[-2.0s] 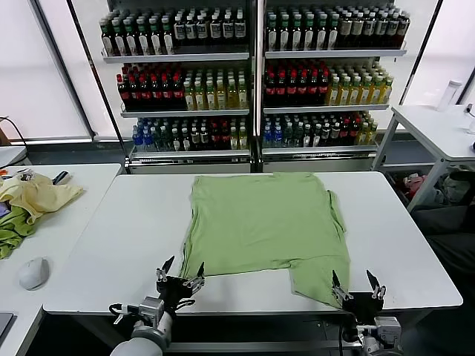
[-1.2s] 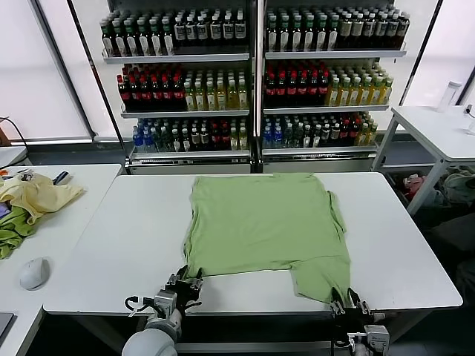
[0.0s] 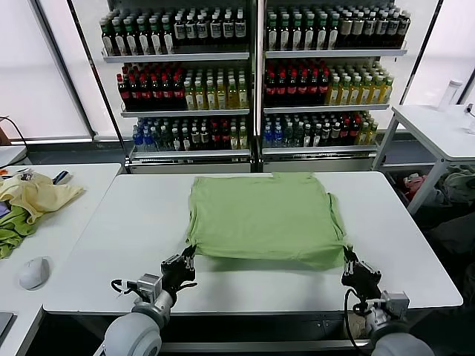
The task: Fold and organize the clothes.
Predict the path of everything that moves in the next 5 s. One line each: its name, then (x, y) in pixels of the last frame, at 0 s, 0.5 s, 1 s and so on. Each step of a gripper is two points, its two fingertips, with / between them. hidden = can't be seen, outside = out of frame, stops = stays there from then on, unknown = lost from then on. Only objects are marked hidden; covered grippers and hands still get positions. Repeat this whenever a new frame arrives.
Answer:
green shirt: (267, 219) (265, 210) (264, 209) (263, 208) (264, 209) (264, 209) (265, 210) (265, 222) (262, 239) (260, 251) (260, 252)
robot's left gripper: (196, 244)/(198, 244) (201, 230)/(203, 230) (197, 222)/(199, 223) (183, 224)/(200, 229) (181, 229)/(206, 235) (191, 232)/(201, 234) (195, 235)/(196, 236) (189, 249)/(191, 250) (174, 277)/(176, 277) (161, 276)/(174, 278) (158, 243)/(186, 246)
robot's right gripper: (344, 236)/(342, 236) (341, 215)/(338, 215) (327, 212)/(324, 212) (340, 219)/(323, 221) (349, 231)/(325, 231) (339, 232)/(330, 232) (339, 237)/(336, 237) (341, 251)/(338, 251) (346, 270)/(342, 270) (358, 257)/(336, 259) (347, 220)/(319, 221)

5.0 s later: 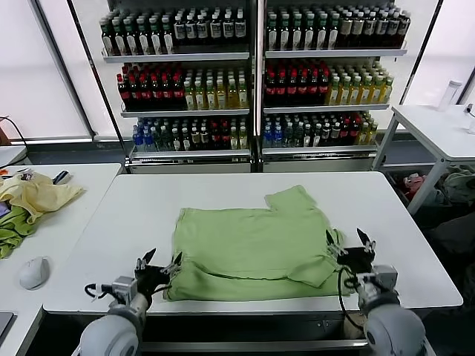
green shirt: (260, 252) (260, 252) (260, 252) (258, 250) (256, 250) (255, 249) (257, 251) (258, 260) (256, 265) stops
robot's left gripper: (157, 245)/(185, 249) (169, 213)/(195, 216) (175, 210)/(199, 212) (181, 214)/(197, 215) (189, 219)/(191, 219) (184, 214)/(185, 214) (185, 215)/(187, 215) (188, 237)/(190, 237) (180, 242)/(195, 246) (163, 250)/(192, 253) (173, 259)/(189, 259)
robot's right gripper: (349, 222)/(320, 223) (331, 200)/(306, 201) (320, 192)/(296, 193) (310, 200)/(294, 200) (302, 204)/(300, 204) (306, 194)/(304, 194) (316, 197)/(314, 197) (332, 226)/(330, 226) (338, 239)/(323, 240) (343, 245)/(316, 247) (345, 245)/(317, 247)

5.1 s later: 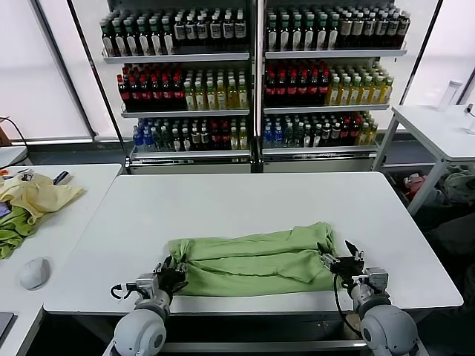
green shirt: (255, 264) (230, 259) (205, 255) (189, 251) (206, 252) (213, 254) (213, 255) (213, 256) (213, 256) (204, 253) (156, 240)
robot's left gripper: (176, 260)/(187, 260) (161, 254)/(163, 253) (106, 223)/(108, 222) (146, 210)/(148, 210) (202, 222)/(204, 221) (228, 227)/(240, 228) (203, 225)/(229, 226) (162, 240)/(188, 237) (168, 250)/(183, 248) (179, 246)/(181, 245) (151, 234)/(152, 233)
robot's right gripper: (345, 245)/(317, 247) (346, 240)/(318, 242) (345, 235)/(317, 237) (346, 233)/(317, 236) (343, 230)/(315, 234) (340, 232)/(311, 236) (342, 229)/(313, 233) (342, 229)/(313, 233) (344, 228)/(315, 232) stops

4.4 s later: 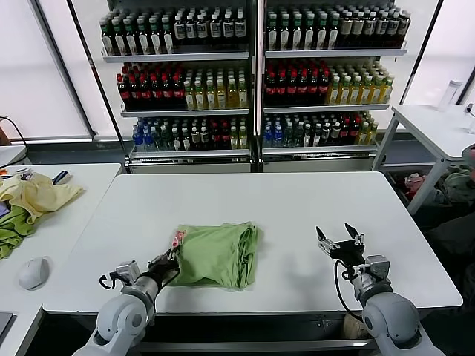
green shirt: (213, 256) (166, 243) (119, 230) (104, 225) (139, 232) (174, 239) (188, 242) (189, 242) (191, 242) (218, 231) (249, 219)
robot's left gripper: (178, 247)/(182, 246) (163, 237)/(164, 236) (78, 207)/(80, 206) (126, 203)/(128, 202) (205, 228)/(207, 228) (225, 227)/(240, 229) (168, 227)/(197, 225) (128, 237)/(159, 230) (122, 239)/(153, 232) (126, 238)/(157, 231) (138, 236)/(169, 232)
robot's right gripper: (345, 228)/(316, 231) (346, 226)/(317, 230) (344, 225)/(315, 228) (344, 223)/(315, 225) (345, 220)/(316, 222) (335, 218)/(306, 220) (280, 226)/(253, 228) (240, 236)/(215, 238) (231, 236)/(221, 237) (251, 221)/(249, 222) (294, 195)/(290, 197)

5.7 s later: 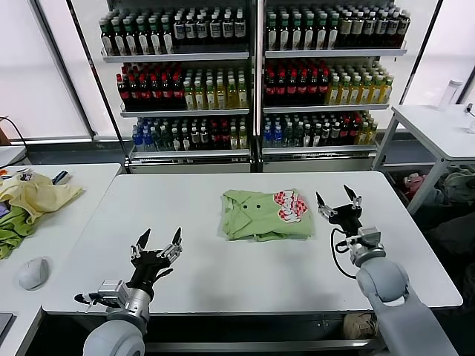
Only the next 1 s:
robot's right gripper: (344, 189)/(317, 196) (358, 205)/(327, 209) (353, 216)/(322, 220)

